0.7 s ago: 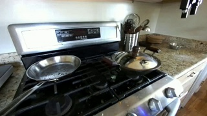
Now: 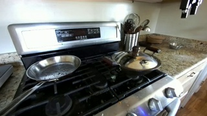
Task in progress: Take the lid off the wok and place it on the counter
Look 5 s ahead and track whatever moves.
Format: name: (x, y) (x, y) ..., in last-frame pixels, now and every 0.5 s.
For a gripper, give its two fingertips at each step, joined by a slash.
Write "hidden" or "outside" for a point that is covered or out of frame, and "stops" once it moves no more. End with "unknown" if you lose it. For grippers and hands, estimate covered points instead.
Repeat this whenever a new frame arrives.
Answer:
steel wok lid with brown knob: (137, 60) (137, 60) (137, 60) (137, 60) (137, 60) (137, 60) (137, 60) (136, 60) (136, 59) (140, 53) (144, 48)
gripper: (192, 14)/(184, 18) (178, 22)/(174, 24) (164, 27)/(161, 29) (161, 27)/(157, 29) (151, 35)/(144, 38) (145, 41)/(138, 44) (143, 48)/(135, 51) (139, 51)/(134, 54) (136, 52)/(133, 54) (136, 51)/(133, 53) (142, 42)/(139, 44)

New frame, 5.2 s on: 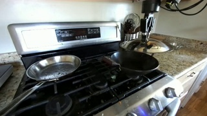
steel wok lid with brown knob: (147, 46) (157, 42) (166, 39) (173, 39) (170, 44) (165, 49) (162, 53) (163, 56) (163, 59) (164, 61) (164, 61)
gripper: (146, 38)/(144, 40) (157, 34)/(154, 36) (167, 32)/(163, 33) (176, 33)/(171, 34) (174, 39)/(169, 40) (166, 43)/(162, 44) (163, 47)/(159, 49) (165, 53)/(161, 54) (165, 54)/(161, 56) (166, 52)/(161, 55) (169, 45)/(163, 48)

